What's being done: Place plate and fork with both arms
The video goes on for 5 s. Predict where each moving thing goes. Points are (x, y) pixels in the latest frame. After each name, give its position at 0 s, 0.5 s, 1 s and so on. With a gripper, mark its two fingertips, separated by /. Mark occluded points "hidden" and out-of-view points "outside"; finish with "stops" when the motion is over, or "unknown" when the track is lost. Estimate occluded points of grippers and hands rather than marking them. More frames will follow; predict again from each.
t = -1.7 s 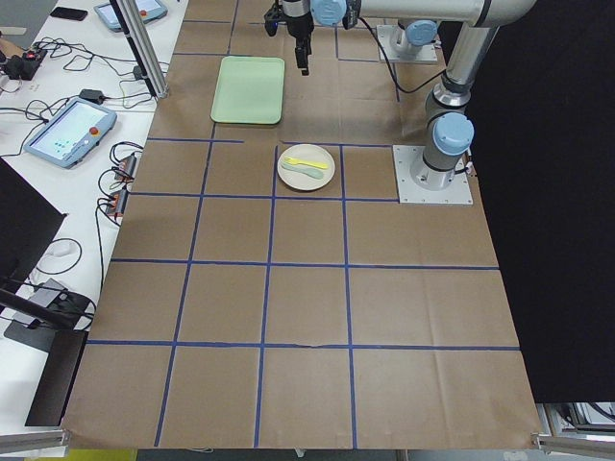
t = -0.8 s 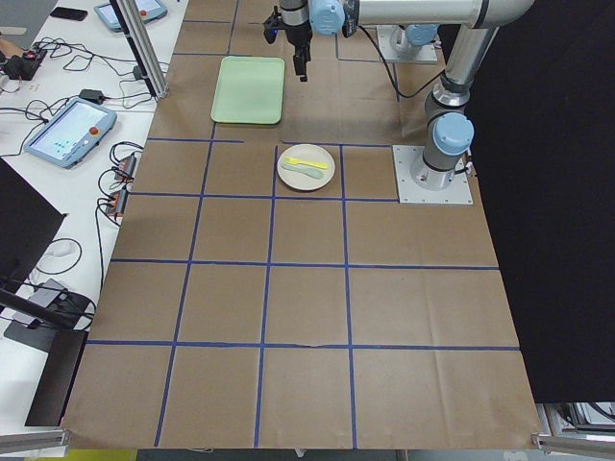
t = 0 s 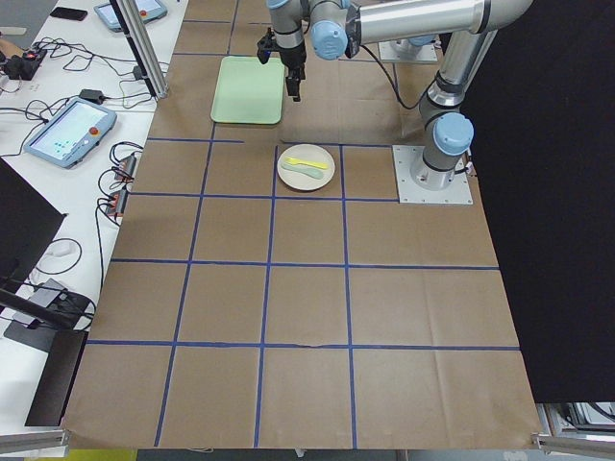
white round plate: (306, 167) (306, 167) (306, 167) (306, 167) (306, 167) (306, 167) (306, 167) (304, 160) (299, 144) (283, 119) (263, 90)
yellow plastic fork: (307, 163) (307, 163) (307, 163) (307, 163) (307, 163) (307, 163) (307, 162) (305, 156) (300, 139) hidden hidden
pale green spoon: (303, 171) (303, 171) (303, 171) (303, 171) (303, 171) (303, 171) (303, 170) (302, 163) (297, 147) hidden hidden
robot's left gripper: (298, 102)/(302, 82) (295, 133)/(301, 112) (298, 163)/(303, 141) (294, 189)/(302, 167) (298, 194)/(306, 175) (300, 194)/(305, 178) (301, 192)/(304, 181) (302, 187)/(303, 186) (295, 171)/(295, 170) (281, 131)/(281, 130) (263, 107)/(263, 106)

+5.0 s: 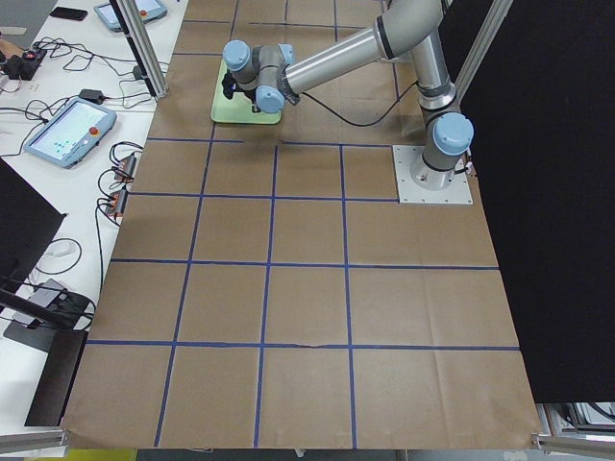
white round plate: (263, 90) (258, 88) (252, 85) stops
robot's left gripper: (263, 107)/(263, 106) (251, 103)/(251, 102) (250, 99)/(250, 99) (249, 100)/(249, 100) (255, 107)/(255, 94) (274, 98)/(275, 78) (314, 75)/(314, 56) (321, 72)/(320, 53) (315, 73)/(315, 55) (311, 76)/(310, 57) (293, 70)/(293, 51)
robot's right gripper: outside outside outside outside outside outside outside outside (260, 18)/(263, 4) (250, 53)/(253, 38) (251, 68)/(254, 54)

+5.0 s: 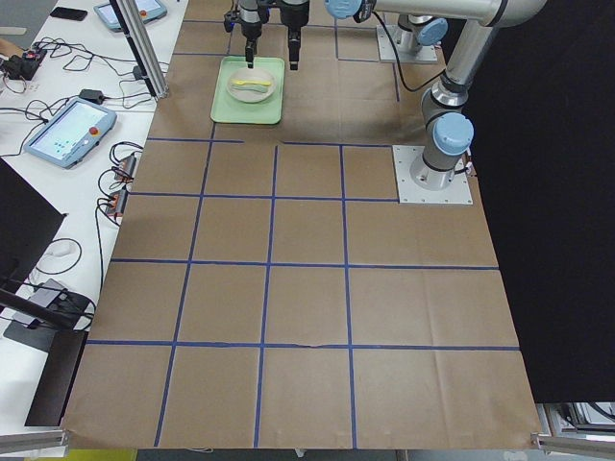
yellow plastic fork: (251, 83) (251, 83) (251, 83) (251, 83) (251, 83) (251, 83) (250, 81) (248, 78) (247, 71) (246, 62) (247, 60)
robot's left gripper: (293, 70)/(293, 51) (286, 67)/(287, 48) (296, 68)/(297, 49) (299, 68)/(300, 49) (300, 67)/(301, 48) (302, 68)/(303, 50) (302, 68)/(303, 49) (304, 68)/(304, 49) (310, 70)/(311, 51) (312, 70)/(314, 51) (311, 70)/(316, 52)
robot's right gripper: (251, 68)/(254, 54) (252, 73)/(254, 64) (253, 76)/(255, 69) (255, 80)/(256, 73) (255, 84)/(257, 77) (256, 85)/(257, 78) (256, 84)/(257, 79) (252, 80)/(253, 77) (251, 73)/(252, 70) (249, 61)/(250, 58) (251, 62)/(251, 59)

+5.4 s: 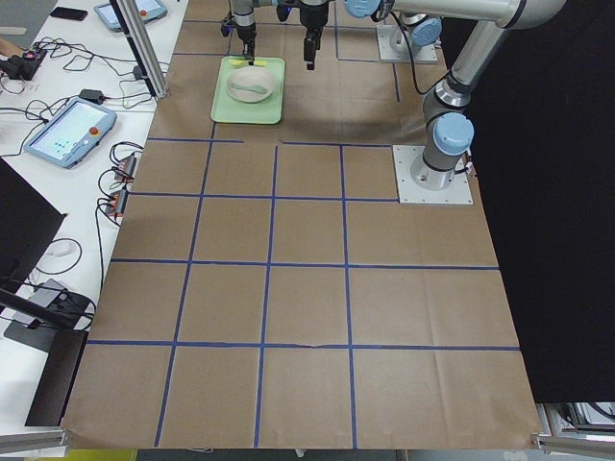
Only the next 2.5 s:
robot's right gripper: (251, 64)/(252, 61) (251, 63)/(253, 54) (256, 39)/(260, 26) (275, 1)/outside outside outside

